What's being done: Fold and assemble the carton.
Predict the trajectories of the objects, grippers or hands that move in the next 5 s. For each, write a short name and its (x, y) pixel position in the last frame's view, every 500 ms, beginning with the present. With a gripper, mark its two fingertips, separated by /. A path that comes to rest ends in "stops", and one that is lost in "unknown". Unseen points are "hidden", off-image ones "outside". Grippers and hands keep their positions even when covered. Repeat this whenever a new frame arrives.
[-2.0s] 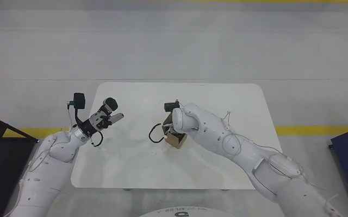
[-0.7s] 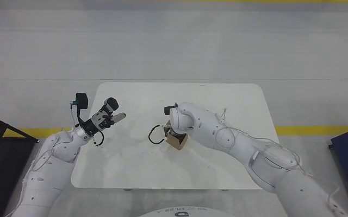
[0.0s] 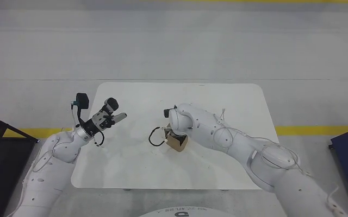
brown cardboard box: (177, 135) (174, 134) (169, 134) (167, 134) (167, 134) (167, 134) (167, 134) (164, 136) (162, 139) stops
robot's left gripper: (116, 100)/(126, 116) (116, 100)/(127, 116) (116, 99)/(128, 115) (124, 100)/(134, 119) (137, 105)/(147, 126) (142, 106)/(153, 129) (143, 107)/(154, 129) (143, 105)/(152, 130) (135, 105)/(150, 126) (139, 107)/(153, 128) (150, 115)/(162, 139)
robot's right gripper: (176, 139)/(176, 139) (172, 136)/(172, 136) (163, 126)/(163, 126) (166, 128)/(166, 127) (162, 139)/(162, 139) (164, 134)/(164, 134) (164, 122)/(164, 122) (169, 116)/(169, 116) (171, 119)/(172, 119) (167, 119)/(167, 119) (174, 119)/(174, 119)

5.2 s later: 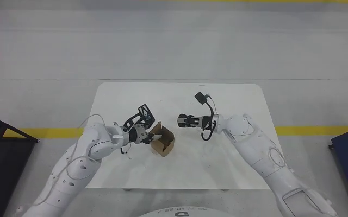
brown cardboard box: (162, 140) (164, 136) (165, 132) (165, 128) (167, 125) (172, 124) (171, 124) (170, 125) (169, 126) (170, 126) (167, 127)
robot's left gripper: (153, 122)/(162, 139) (160, 124)/(161, 124) (159, 125)/(159, 125) (162, 118)/(162, 118) (157, 108)/(157, 108) (163, 110)/(164, 110) (163, 111)/(164, 111) (163, 111)/(164, 111) (161, 113)/(162, 113) (161, 113)/(161, 113) (149, 116)/(170, 118)
robot's right gripper: (177, 119)/(177, 119) (178, 120)/(179, 120) (180, 115)/(180, 115) (179, 113)/(179, 113) (183, 108)/(183, 108) (177, 105)/(177, 105) (174, 113)/(174, 113) (180, 102)/(180, 102) (173, 108)/(173, 108) stops

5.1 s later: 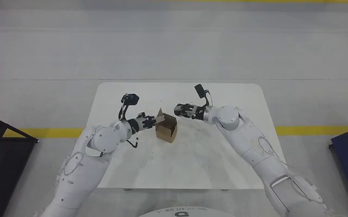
robot's left gripper: (145, 117)/(166, 118) (137, 131)/(159, 136) (145, 122)/(168, 128) (159, 125)/(160, 125) (160, 125)/(160, 125) (159, 124)/(159, 124) (159, 123)/(159, 123) (159, 123)/(159, 123) (159, 123)/(159, 123) (159, 123)/(159, 123) (157, 119)/(167, 122)
robot's right gripper: (174, 108)/(174, 108) (172, 110)/(172, 110) (172, 110)/(172, 110) (172, 111)/(172, 111) (172, 108)/(172, 108) (173, 105)/(174, 105) (169, 114)/(169, 114) (169, 117)/(169, 117) stops

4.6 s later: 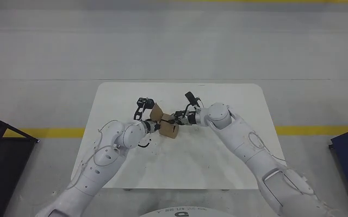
robot's left gripper: (159, 123)/(159, 123) (148, 117)/(163, 121) (144, 110)/(162, 114) (148, 108)/(165, 106) (151, 110)/(168, 109) (162, 110)/(162, 110) (156, 111)/(165, 111) (147, 110)/(163, 111) (160, 110)/(160, 110) (163, 111)/(163, 112) (155, 110)/(175, 116)

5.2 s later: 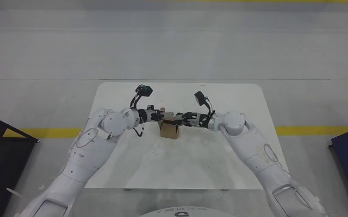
robot's left gripper: (153, 110)/(174, 115) (146, 121)/(161, 124) (148, 118)/(167, 123) (137, 121)/(154, 125) (131, 119)/(149, 120) (133, 119)/(154, 120) (143, 117)/(167, 123) (145, 115)/(169, 122) (144, 112)/(168, 119) (146, 113)/(169, 120) (145, 116)/(169, 123)
robot's right gripper: (174, 117)/(174, 117) (181, 124)/(181, 124) (179, 124)/(179, 124) (180, 122)/(180, 122) (176, 121)/(176, 122) (172, 117)/(173, 118) (172, 117)/(172, 117) (174, 117)/(174, 117) (188, 112)/(188, 112) (179, 117)/(179, 117) (178, 118)/(178, 118)

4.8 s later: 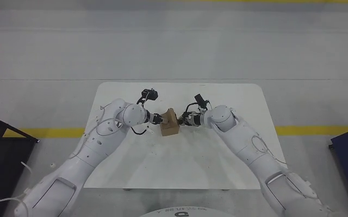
robot's right gripper: (178, 118)/(178, 118) (180, 114)/(180, 114) (180, 114)/(183, 118) (179, 115)/(182, 119) (178, 116)/(182, 120) (177, 119)/(181, 122) (177, 116)/(181, 121) (176, 116)/(182, 122) (178, 117)/(181, 120) (176, 111)/(181, 117) (177, 113)/(178, 114)

